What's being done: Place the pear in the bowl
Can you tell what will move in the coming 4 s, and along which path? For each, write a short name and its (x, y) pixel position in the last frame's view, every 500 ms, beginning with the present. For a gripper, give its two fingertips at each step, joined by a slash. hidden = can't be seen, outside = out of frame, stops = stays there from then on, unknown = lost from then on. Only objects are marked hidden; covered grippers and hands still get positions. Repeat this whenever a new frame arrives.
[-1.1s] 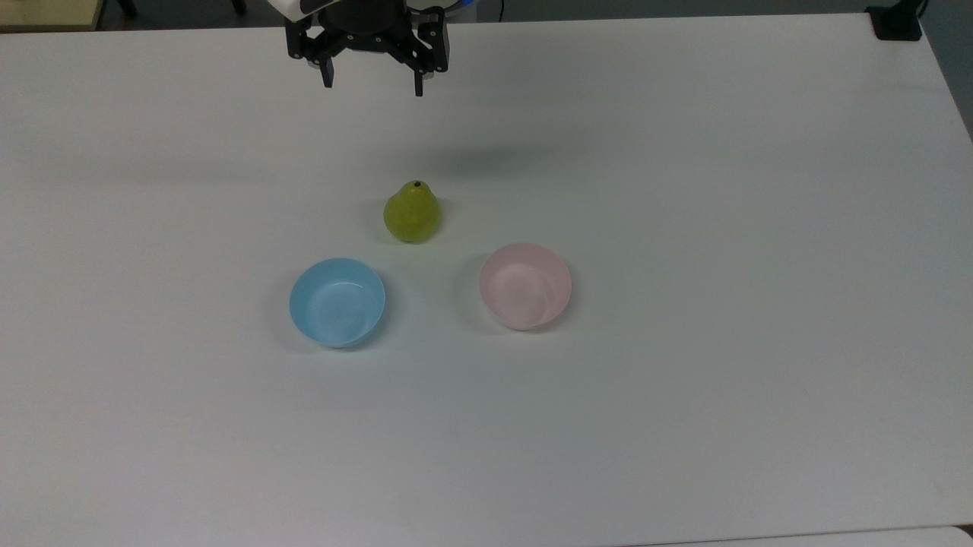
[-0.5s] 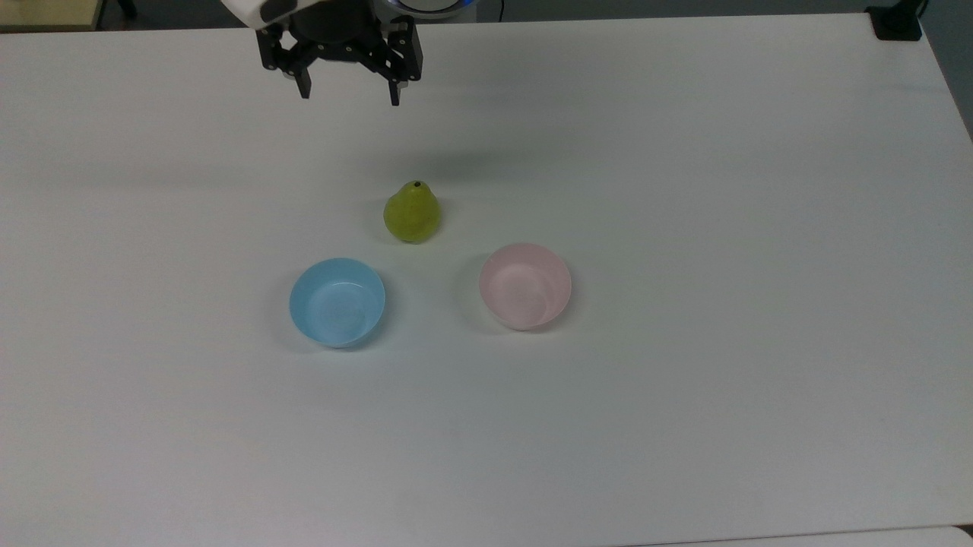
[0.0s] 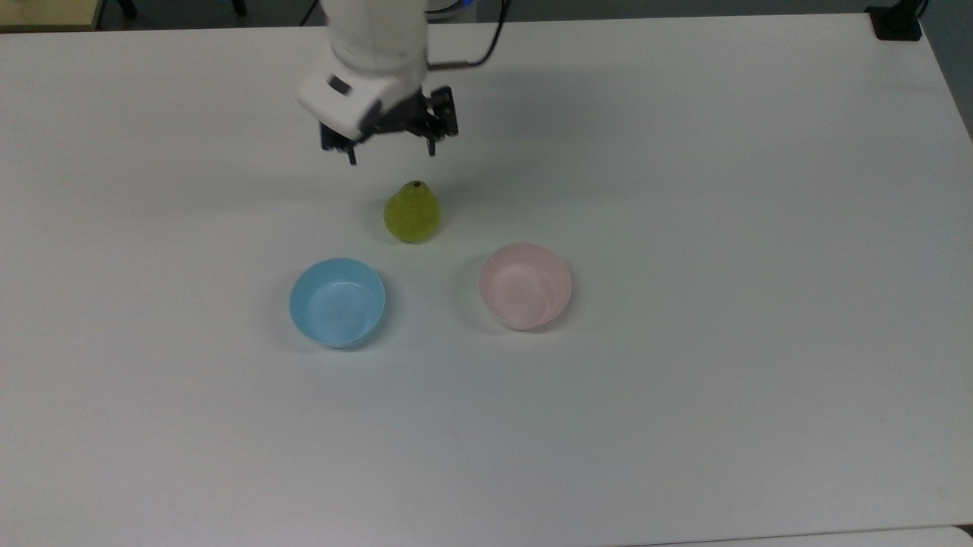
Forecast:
green pear: (412, 213) (412, 213) (412, 213) (412, 211) (416, 183) (472, 211) (517, 276) (520, 286) (521, 278)
gripper: (358, 158)/(429, 150) (389, 208)/(450, 191) (387, 217)/(443, 200) (390, 216)/(438, 201) (390, 189)/(444, 174) (444, 216)/(501, 204) (490, 279)/(544, 273) (481, 280)/(548, 274) (438, 203)/(514, 200)

